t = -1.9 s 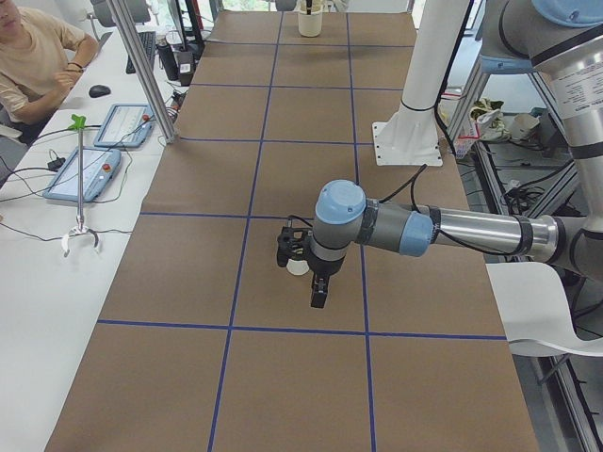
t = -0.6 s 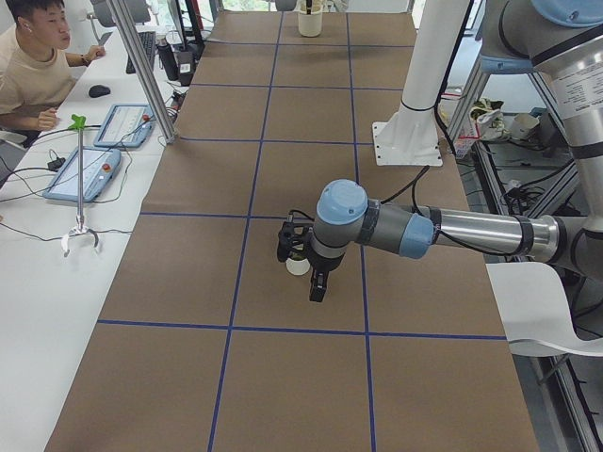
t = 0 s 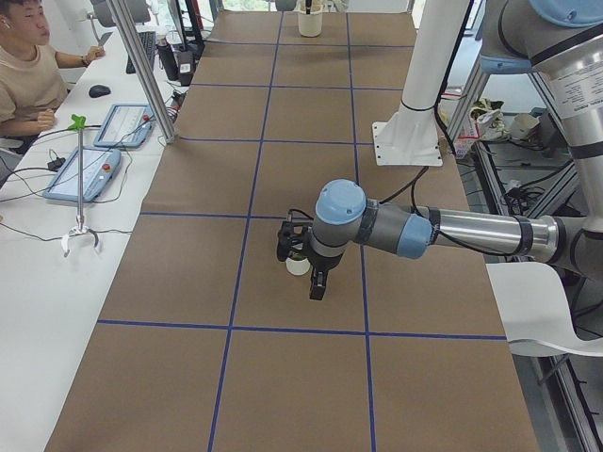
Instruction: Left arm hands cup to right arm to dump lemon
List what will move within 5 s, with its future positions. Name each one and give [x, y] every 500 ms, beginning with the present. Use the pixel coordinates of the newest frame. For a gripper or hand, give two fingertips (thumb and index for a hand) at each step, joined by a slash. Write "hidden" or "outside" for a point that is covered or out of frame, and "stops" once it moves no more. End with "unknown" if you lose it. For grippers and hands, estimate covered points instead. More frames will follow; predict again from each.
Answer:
white mug: [299, 263] [299, 263] [299, 263] [299, 263] [299, 263] [299, 263] [296, 249] [291, 224] [288, 179] [286, 130] [283, 106]
hand on the right: [97, 55]/[105, 52] [97, 55]/[105, 52] [97, 55]/[105, 52] [97, 55]/[105, 52] [94, 59]/[101, 56] [83, 72]/[88, 69] outside outside outside outside outside
robot's left gripper: [313, 294]/[318, 262] [312, 291]/[319, 261] [296, 285]/[305, 257] [290, 282]/[298, 256] [287, 280]/[293, 254] [292, 275]/[298, 251] [296, 269]/[298, 259] [293, 235]/[293, 233] [290, 171]/[290, 170] [292, 123]/[292, 122] [287, 101]/[287, 101]
robot's right gripper: [308, 14]/[307, 7] [307, 15]/[306, 8] [308, 16]/[307, 10] [307, 16]/[305, 10] [307, 16]/[305, 10] [307, 16]/[305, 10] [307, 16]/[305, 11] [306, 22]/[302, 17] [293, 35]/[288, 30] [277, 58]/[273, 52] [293, 85]/[287, 75]

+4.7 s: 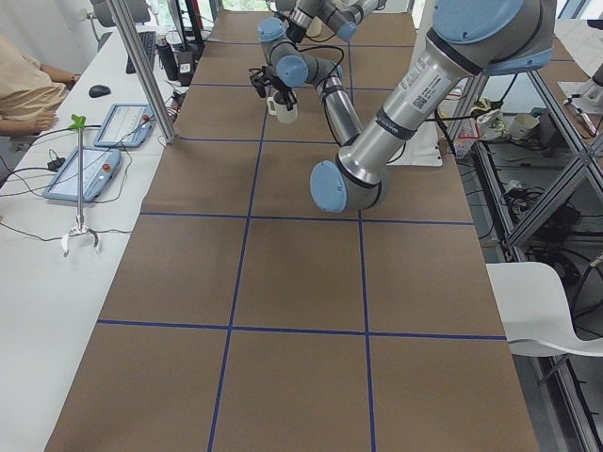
white mug: [285, 109] [283, 103] [281, 97] [280, 91] [285, 91] [289, 90] [294, 90] [298, 90] [302, 90] stops
robot's left gripper: [291, 110]/[290, 109] [284, 99]/[284, 98] [283, 94]/[283, 94] [287, 91]/[286, 90] [291, 90]/[290, 90] [299, 90]/[298, 90] [303, 90]/[303, 90] [306, 90]/[306, 90] [309, 90]/[309, 89] stops
robot's right gripper: [281, 69]/[276, 61] [304, 94]/[297, 83] [317, 103]/[309, 91] [315, 101]/[309, 89] stops

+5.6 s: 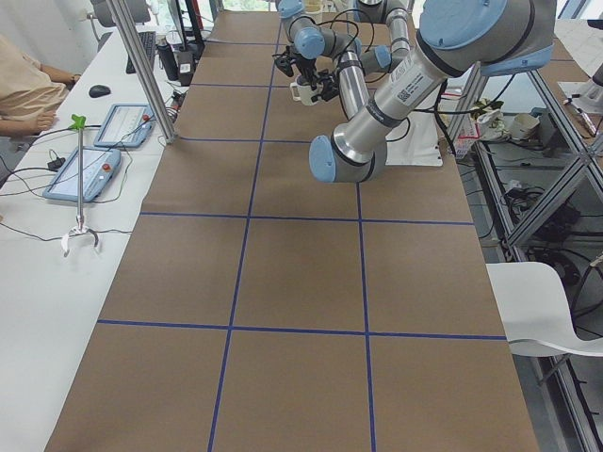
white mug: [307, 90] [307, 90] [307, 89] [306, 86] [298, 72] [294, 64] hidden hidden hidden hidden hidden
robot's left gripper: [315, 90]/[314, 90] [316, 89]/[315, 88] [319, 89]/[316, 86] [318, 78]/[305, 65] [313, 73]/[299, 58] [313, 76]/[299, 61] stops
robot's right gripper: [310, 99]/[306, 86] [309, 98]/[305, 87] [309, 99]/[305, 87] [308, 98]/[304, 87] [302, 88]/[299, 78] [292, 61]/[290, 52] [297, 34]/[295, 29] [302, 16]/[302, 15] [300, 5]/[303, 11] outside/[305, 9] outside/[306, 6]

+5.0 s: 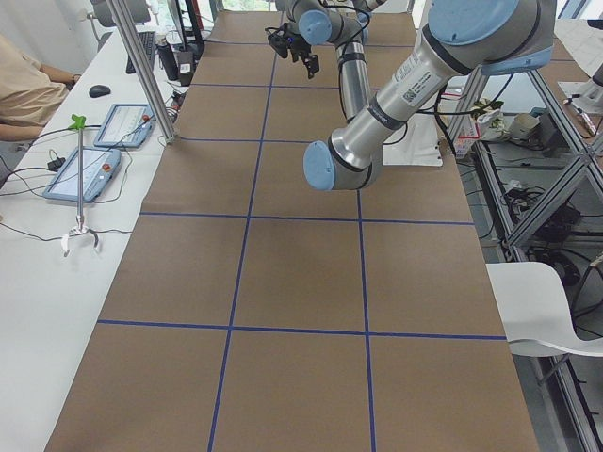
white mug: hidden hidden hidden hidden hidden hidden hidden hidden hidden [275, 11] [261, 30]
robot's right gripper: outside/[306, 6] outside/[306, 1] outside outside outside outside outside outside outside outside/[279, 15] [246, 23]/[252, 33]

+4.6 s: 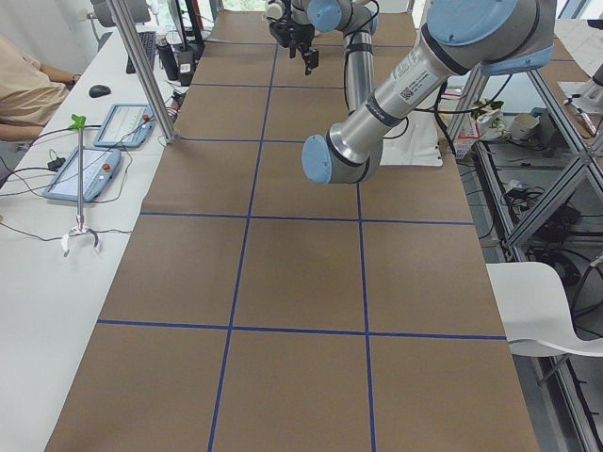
white mug: [275, 11] [259, 33] [252, 53] [266, 69] [281, 84] [291, 93] [294, 93] stops
hand on the right: outside outside [68, 73]/[76, 73] outside outside outside outside outside outside [21, 26]/[16, 20] outside
robot's left gripper: [308, 75]/[294, 60] [306, 77]/[292, 61] [302, 81]/[290, 66] [297, 83]/[284, 69] [299, 83]/[286, 68] [304, 85]/[294, 71] [305, 86]/[297, 76] [302, 85]/[299, 81] stops
robot's right gripper: [268, 3]/[275, 19] [244, 27]/[250, 35] [250, 62]/[253, 61] [269, 91]/[270, 84] [285, 102]/[285, 92] [290, 103]/[290, 93] [294, 103]/[294, 92] stops

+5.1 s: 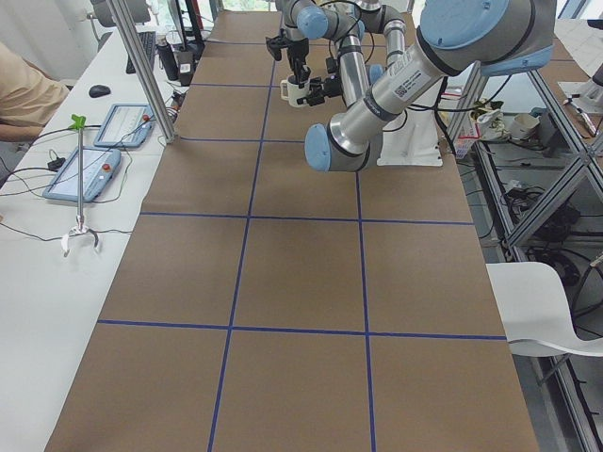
white mug: [297, 91] [297, 91] [297, 90] [297, 89] [297, 89] [294, 83] [291, 88] [289, 121] [286, 154] [281, 191] [274, 220]
hand on the left: outside outside [68, 81]/[75, 83] [70, 79]/[78, 79] [74, 77]/[81, 74] [74, 77]/[81, 74] [72, 78]/[79, 75] [66, 80]/[73, 82] [61, 82]/[67, 88] [57, 83]/[63, 91] outside
hand on the right: outside outside [74, 80]/[79, 82] outside outside outside outside outside outside [66, 58]/[71, 58] [79, 78]/[84, 74]
robot's left gripper: [302, 89]/[299, 86] [303, 89]/[300, 86] [303, 89]/[300, 85] [303, 89]/[300, 86] [302, 87]/[302, 86] [302, 84]/[302, 84] [297, 75]/[296, 74] [297, 102]/[297, 101] [291, 149]/[291, 149] [281, 194]/[282, 193] [274, 235]/[274, 234]
robot's right gripper: [296, 100]/[295, 89] [296, 99]/[295, 89] [296, 99]/[295, 88] [296, 98]/[295, 88] [296, 98]/[295, 88] [299, 102]/[298, 90] [300, 105]/[299, 92] [289, 100]/[287, 88] [280, 83]/[275, 71] [276, 57]/[269, 46] [277, 26]/[270, 17]

